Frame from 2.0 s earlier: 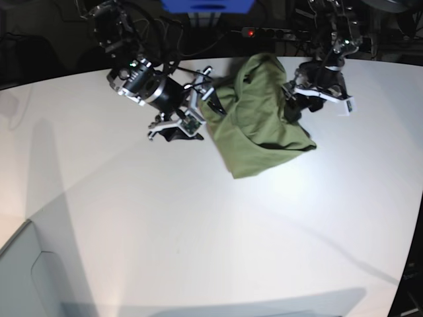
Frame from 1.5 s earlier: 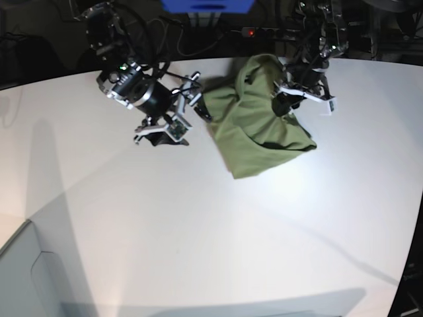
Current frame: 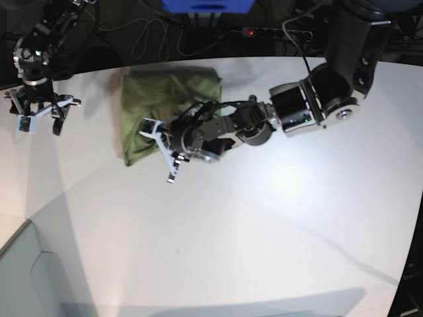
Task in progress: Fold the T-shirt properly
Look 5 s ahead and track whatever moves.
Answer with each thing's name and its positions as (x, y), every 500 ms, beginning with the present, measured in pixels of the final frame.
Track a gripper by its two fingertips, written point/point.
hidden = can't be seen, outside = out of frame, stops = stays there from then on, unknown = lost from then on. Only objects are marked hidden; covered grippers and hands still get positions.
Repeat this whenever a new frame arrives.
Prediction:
green T-shirt: (171, 116) (170, 121) (171, 128) stops
robot's left gripper: (173, 136)/(173, 134) (165, 148)/(168, 139) (162, 191)/(163, 179) (198, 198)/(196, 185) (368, 205)/(358, 199) (385, 153)/(374, 150) (385, 147)/(374, 144) (383, 145)/(373, 142) stops
robot's right gripper: (48, 137)/(26, 132) (48, 134)/(26, 128) (62, 132)/(39, 127) (113, 141)/(87, 142) (193, 155)/(169, 168) (212, 148)/(191, 164) (222, 139)/(203, 155) (228, 139)/(209, 155) (229, 144)/(210, 160) (224, 141)/(211, 151) (217, 147)/(216, 148)

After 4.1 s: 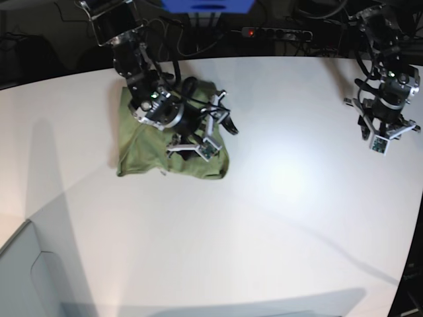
green T-shirt: (172, 130) (172, 130) (172, 131) (170, 133) (169, 133) (169, 133) (169, 133) (169, 131) (169, 129) (169, 125) (169, 121)
robot's left gripper: (383, 145)/(372, 142) (381, 145)/(371, 142) (381, 146)/(371, 143) (381, 146)/(371, 143) (381, 146)/(370, 143) (380, 142)/(369, 139) (380, 140)/(370, 137) (383, 117)/(373, 115) (390, 111)/(380, 110) (389, 106)/(379, 105) (385, 96)/(375, 95)
robot's right gripper: (229, 144)/(210, 160) (224, 141)/(211, 152) (218, 151)/(217, 151) (200, 165)/(199, 165) (187, 176)/(162, 188) (172, 156)/(169, 157) (179, 136)/(178, 136) (177, 138)/(177, 138) (209, 118)/(208, 118) (205, 102)/(204, 102) (200, 102)/(200, 103)

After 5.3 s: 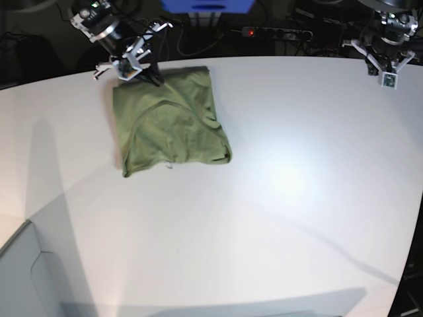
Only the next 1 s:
robot's left gripper: (380, 73)/(378, 73) (322, 13)/(322, 13) (271, 9)/(271, 9)
robot's right gripper: (153, 90)/(152, 91) (137, 25)/(137, 25) (133, 25)/(132, 25)

